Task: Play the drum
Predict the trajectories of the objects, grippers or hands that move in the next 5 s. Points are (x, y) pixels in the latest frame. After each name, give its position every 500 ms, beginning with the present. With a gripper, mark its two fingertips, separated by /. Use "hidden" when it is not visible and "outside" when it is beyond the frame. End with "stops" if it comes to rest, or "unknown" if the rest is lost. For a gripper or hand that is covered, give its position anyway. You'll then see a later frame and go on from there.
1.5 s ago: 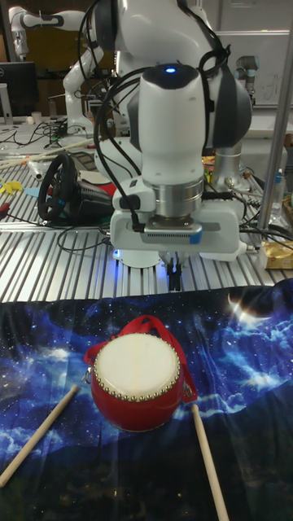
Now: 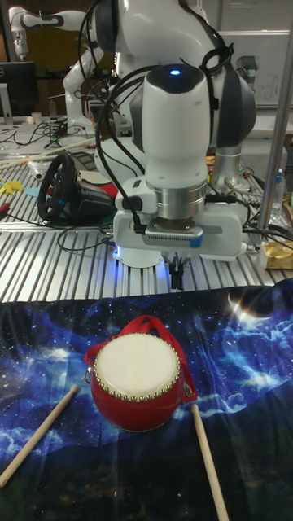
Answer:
robot gripper: (174, 289)/(179, 289) (177, 292)/(182, 292) (183, 307)/(188, 307) (190, 326)/(196, 326) (194, 342)/(200, 342) (199, 363)/(205, 363) (199, 371)/(205, 371) (198, 378)/(204, 378) (198, 378)/(204, 378) (198, 379)/(204, 379) (201, 387)/(206, 387)

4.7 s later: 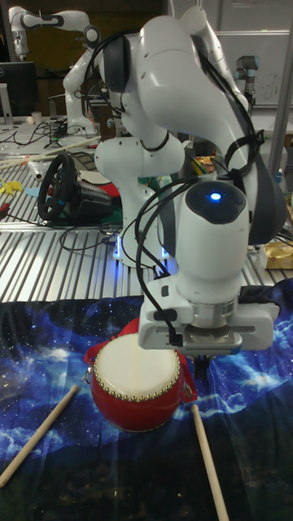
robot gripper: (198, 379)/(204, 379) (202, 392)/(208, 392) (207, 406)/(213, 406) (210, 417)/(216, 417) (212, 424)/(218, 424) (213, 434)/(219, 433) (214, 443)/(220, 443) (214, 452)/(220, 452) (210, 458)/(216, 457) (206, 463)/(212, 463) (198, 463)/(221, 462)

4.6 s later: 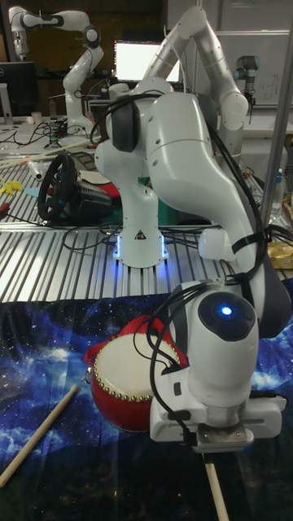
robot gripper: (206, 463)/(212, 463) (196, 464)/(223, 462) (186, 464)/(234, 462) (186, 467)/(239, 464) (189, 472)/(243, 468) (189, 475)/(243, 470) (191, 475)/(240, 471) (195, 475)/(236, 471) (198, 475)/(232, 472) (202, 475)/(228, 473) (206, 475)/(224, 473)

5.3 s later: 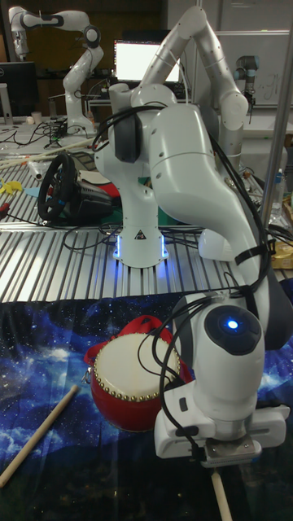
wooden drumstick: (213, 465) (214, 457) (215, 447) (215, 437) (212, 422) (207, 417) (203, 412) (199, 409) (193, 408) (188, 407) (174, 408)
robot gripper: (209, 475)/(222, 473) (209, 466)/(222, 465) (209, 454)/(222, 454) (209, 443)/(223, 443) (205, 428)/(219, 428) (201, 423)/(215, 424) (197, 419)/(210, 419) (192, 415)/(206, 416) (187, 414)/(201, 415) (182, 413)/(195, 414) (167, 413)/(181, 414)

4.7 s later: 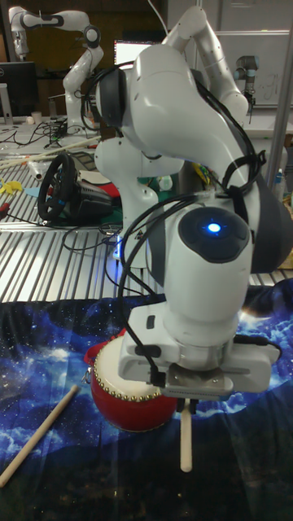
wooden drumstick: (186, 407) (166, 408) (148, 407) (136, 405) (136, 402) (135, 399) (137, 399) (137, 400) (135, 404) (133, 407) (134, 406)
robot gripper: (179, 412)/(193, 413) (159, 414)/(173, 414) (141, 413)/(154, 413) (130, 411)/(143, 411) (129, 408)/(143, 408) (129, 405)/(142, 405) (130, 405)/(143, 405) (131, 407)/(144, 407) (129, 410)/(142, 410) stops

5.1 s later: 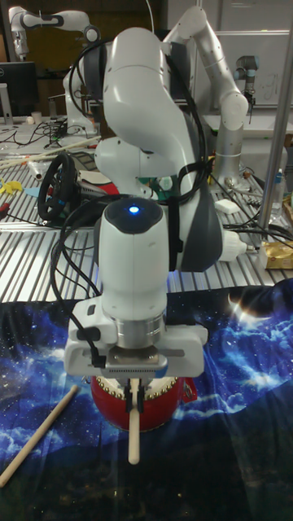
wooden drumstick: (134, 406) (142, 398) (150, 391) (164, 386) (180, 386) (194, 389) (200, 393) (206, 403) (213, 414) (215, 425) (214, 434)
robot gripper: (128, 412)/(141, 412) (136, 404)/(149, 404) (143, 397)/(156, 397) (158, 392)/(171, 392) (174, 393)/(187, 393) (188, 395)/(201, 396) (194, 399)/(207, 400) (200, 409)/(213, 409) (207, 420)/(219, 420) (209, 431)/(222, 430) (208, 440)/(221, 439)

